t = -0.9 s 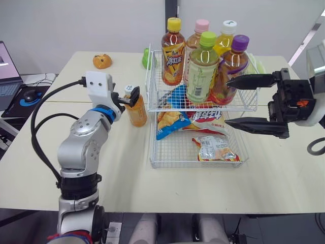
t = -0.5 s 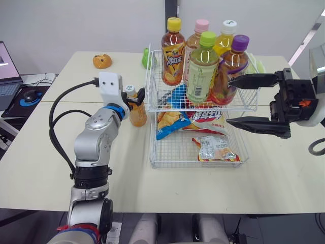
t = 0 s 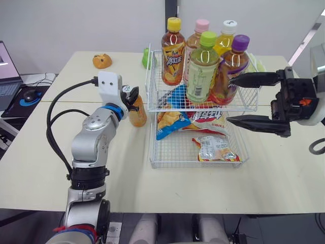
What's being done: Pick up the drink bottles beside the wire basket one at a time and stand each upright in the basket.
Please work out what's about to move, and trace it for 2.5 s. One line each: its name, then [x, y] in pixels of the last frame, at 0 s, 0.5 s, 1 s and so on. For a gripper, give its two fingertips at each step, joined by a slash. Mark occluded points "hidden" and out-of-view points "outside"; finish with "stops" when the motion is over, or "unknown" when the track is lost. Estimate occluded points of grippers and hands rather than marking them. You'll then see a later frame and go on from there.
orange drink bottle with white cap: [135, 107] [96, 29] [151, 33] [169, 67] stops
left gripper: [138, 86]/[123, 86] outside outside [185, 38]/[177, 30] [173, 30]/[162, 14] [167, 24]/[153, 5]
right gripper: [229, 81]/[226, 119] [248, 76]/[240, 111] [253, 73]/[244, 108] [262, 66]/[252, 101] [267, 62]/[256, 97] [271, 60]/[259, 95]

